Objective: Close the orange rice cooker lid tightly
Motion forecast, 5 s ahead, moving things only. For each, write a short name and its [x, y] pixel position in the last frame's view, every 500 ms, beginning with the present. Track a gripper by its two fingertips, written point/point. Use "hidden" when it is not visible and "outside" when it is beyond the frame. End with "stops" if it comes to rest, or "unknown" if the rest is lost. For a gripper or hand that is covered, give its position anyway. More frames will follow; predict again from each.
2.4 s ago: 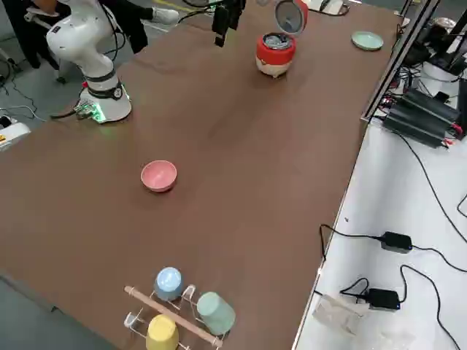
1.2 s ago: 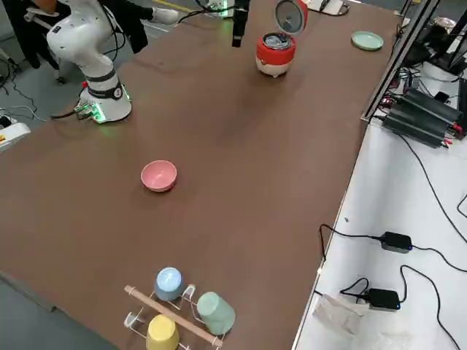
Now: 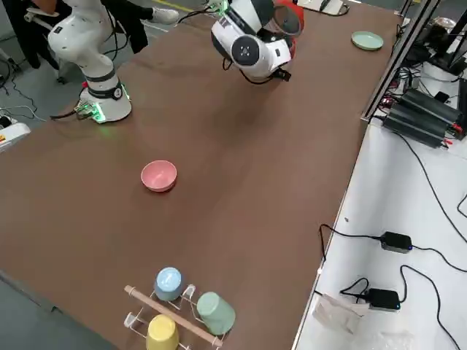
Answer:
orange rice cooker lid: [287, 18] [283, 27] [278, 36] stops
robot's left gripper: [299, 7]/[299, 7] [287, 28]/[287, 28] [285, 38]/[285, 38] [285, 39]/[285, 39] [293, 31]/[293, 30] outside outside outside outside stops
robot's right gripper: [283, 76]/[262, 67] [277, 76]/[258, 70] [274, 72]/[259, 66] [270, 70]/[256, 63] [268, 70]/[256, 61] [270, 69]/[258, 60] stops

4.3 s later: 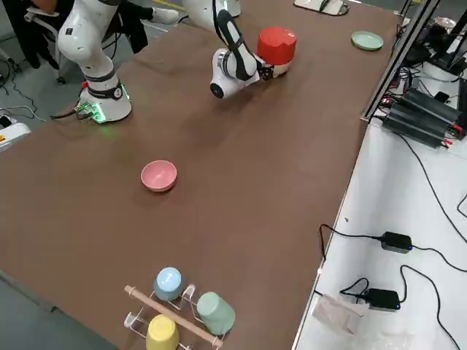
robot's right gripper: [273, 67]/[262, 59] [273, 68]/[264, 62] [272, 67]/[265, 63] [272, 67]/[266, 63] [275, 71]/[264, 62] [281, 76]/[267, 65] [290, 77]/[272, 73] [295, 93]/[275, 90] [297, 108]/[281, 95] [292, 103]/[292, 84] [277, 89]/[284, 71]

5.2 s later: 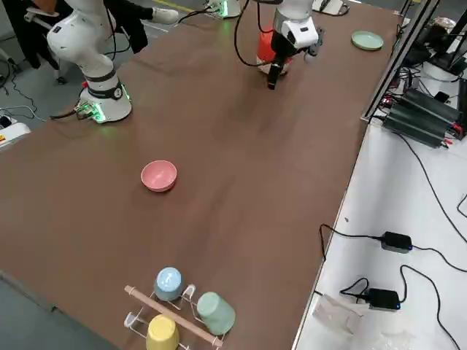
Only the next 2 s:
robot's right gripper: [272, 87]/[279, 70] [256, 84]/[265, 67] [242, 84]/[253, 66] [232, 70]/[243, 53] [229, 64]/[240, 48]

